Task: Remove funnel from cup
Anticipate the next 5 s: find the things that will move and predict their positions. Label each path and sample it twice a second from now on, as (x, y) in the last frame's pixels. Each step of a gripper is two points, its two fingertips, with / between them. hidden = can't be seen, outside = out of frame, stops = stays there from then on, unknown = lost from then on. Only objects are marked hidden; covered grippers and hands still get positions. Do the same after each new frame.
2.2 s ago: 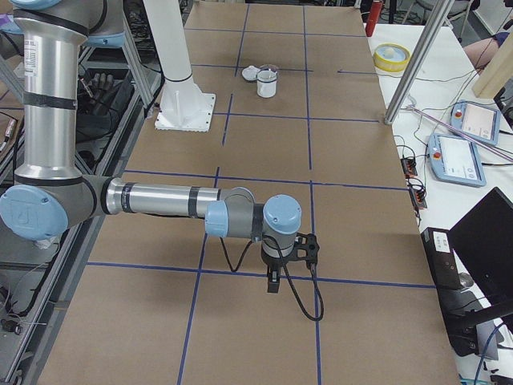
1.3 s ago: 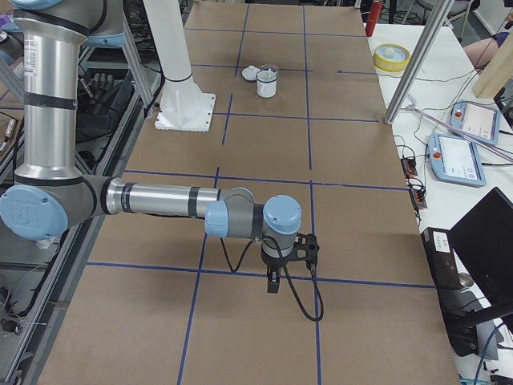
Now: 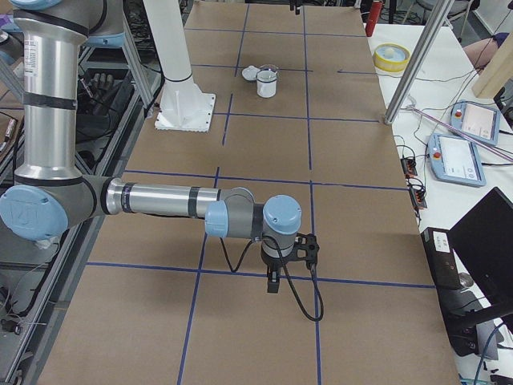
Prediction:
clear glass funnel: (269, 72) (269, 72) (269, 72) (269, 72) (269, 72) (269, 72) (269, 72) (268, 73) (267, 73) (270, 65) (277, 49)
robot's left gripper: (289, 15)/(294, 18) (287, 35)/(298, 39) (277, 54)/(291, 58) (269, 66)/(284, 71) (268, 74)/(280, 78) (269, 76)/(280, 80) (270, 77)/(279, 81) (270, 79)/(278, 81) (274, 80)/(274, 80) (273, 72)/(273, 72) (286, 51)/(287, 51)

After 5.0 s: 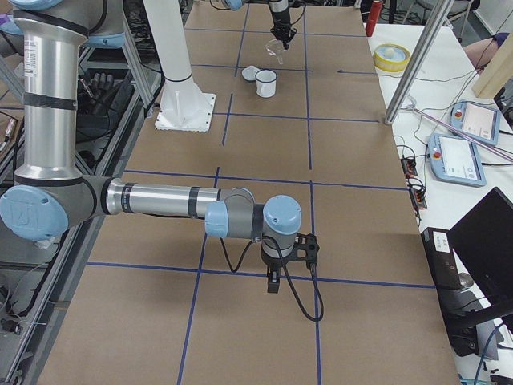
clear glass funnel: (275, 49) (306, 52) (322, 58) (323, 68) (324, 76) (323, 79) stops
robot's left gripper: (285, 52)/(285, 52) (314, 46)/(315, 46) (333, 55)/(333, 55) (331, 66)/(331, 66) (328, 72)/(329, 71) (326, 75)/(327, 75) (324, 77)/(327, 75) (317, 76)/(325, 70) (295, 65)/(305, 63) (270, 57)/(279, 61) (244, 62)/(252, 69)

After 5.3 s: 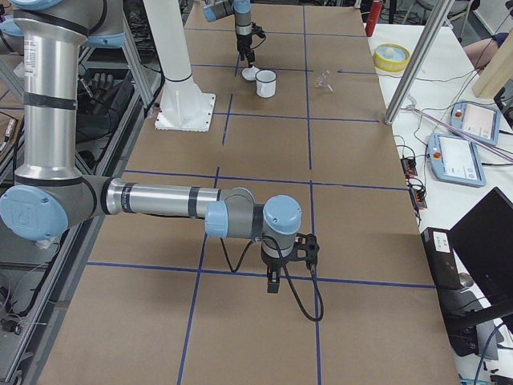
white lid with knob: (251, 73) (251, 73) (251, 73) (251, 73) (254, 67) (257, 58) (261, 52) (264, 59) (266, 66) stops
robot's left gripper: (241, 64)/(248, 70) (243, 67)/(250, 74) (246, 68)/(252, 74) (248, 69)/(253, 74) (249, 70)/(252, 73) (255, 63)/(258, 65) (258, 49)/(262, 51) (262, 57)/(266, 60) (264, 63)/(267, 66) stops

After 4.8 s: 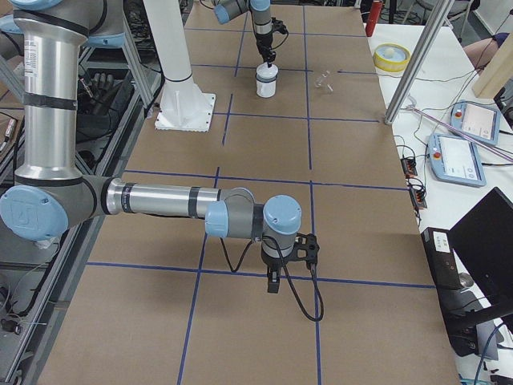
robot's left gripper: (264, 66)/(268, 69) (264, 67)/(267, 70) (263, 68)/(267, 71) (264, 68)/(267, 71) (264, 69)/(267, 73) (262, 67)/(269, 73) (264, 61)/(272, 70) (281, 39)/(286, 48) (294, 12)/(294, 21) outside outside

